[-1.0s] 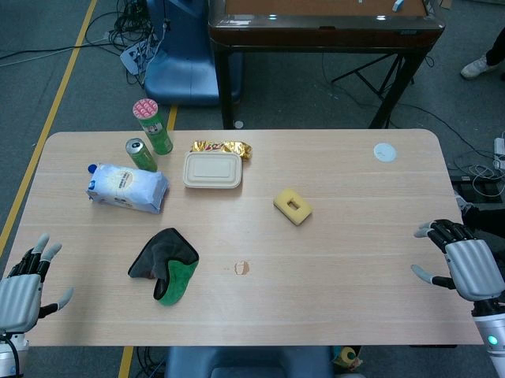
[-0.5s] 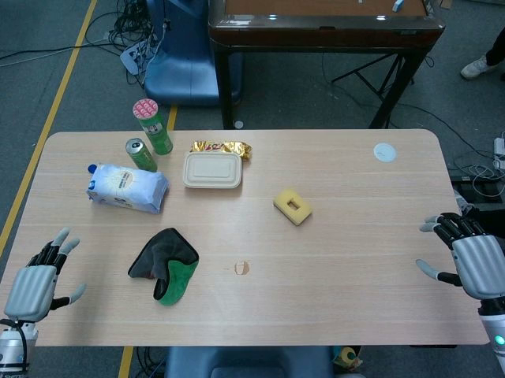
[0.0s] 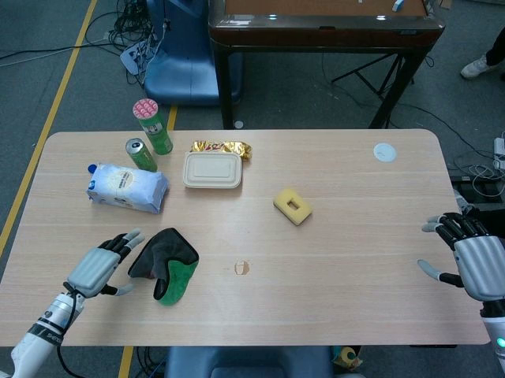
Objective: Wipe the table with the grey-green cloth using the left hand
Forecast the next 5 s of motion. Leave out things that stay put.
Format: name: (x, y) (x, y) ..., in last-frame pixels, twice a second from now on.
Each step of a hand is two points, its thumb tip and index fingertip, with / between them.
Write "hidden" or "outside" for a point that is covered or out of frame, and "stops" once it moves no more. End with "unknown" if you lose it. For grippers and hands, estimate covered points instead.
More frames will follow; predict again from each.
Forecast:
grey-green cloth: (166, 265) (166, 265) (166, 267) (167, 271) (176, 268) (203, 261) (235, 279) (238, 270) (225, 259) stops
left robot hand: (132, 286)/(144, 237) (163, 287)/(181, 241) (164, 282)/(181, 245) (169, 275)/(179, 255) (179, 267)/(188, 253) (205, 256)/(215, 243) (242, 273)/(252, 261) (245, 269)/(256, 259) (234, 260)/(245, 251) (240, 267)/(251, 258) (237, 265)/(248, 255)
right robot hand: (418, 261)/(422, 229) (423, 263)/(427, 231) (426, 264)/(431, 231) (427, 263)/(433, 231) (427, 262)/(432, 231) (427, 261)/(432, 230) (428, 261)/(432, 230) (428, 260)/(433, 229) (426, 260)/(431, 229) stops

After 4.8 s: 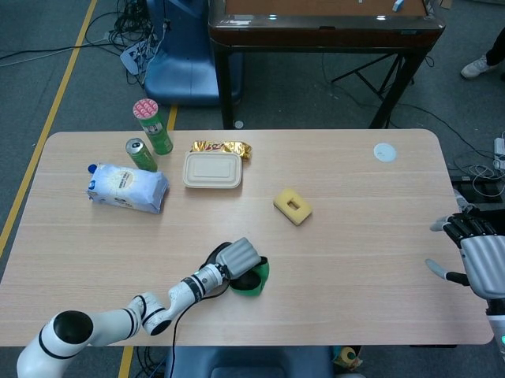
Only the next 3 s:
grey-green cloth: (238, 269) (210, 250) (196, 235) (193, 227) stops
left robot hand: (248, 272)/(259, 263) (222, 254)/(232, 243) (203, 238)/(213, 223) (198, 234)/(214, 201) (169, 238)/(181, 193) (118, 248)/(117, 200) (71, 278)/(58, 230)
right robot hand: (425, 261)/(430, 229) (422, 260)/(426, 228) (421, 260)/(425, 228) (422, 259)/(426, 228) (420, 259)/(423, 228) (414, 260)/(416, 228) (406, 263)/(406, 232)

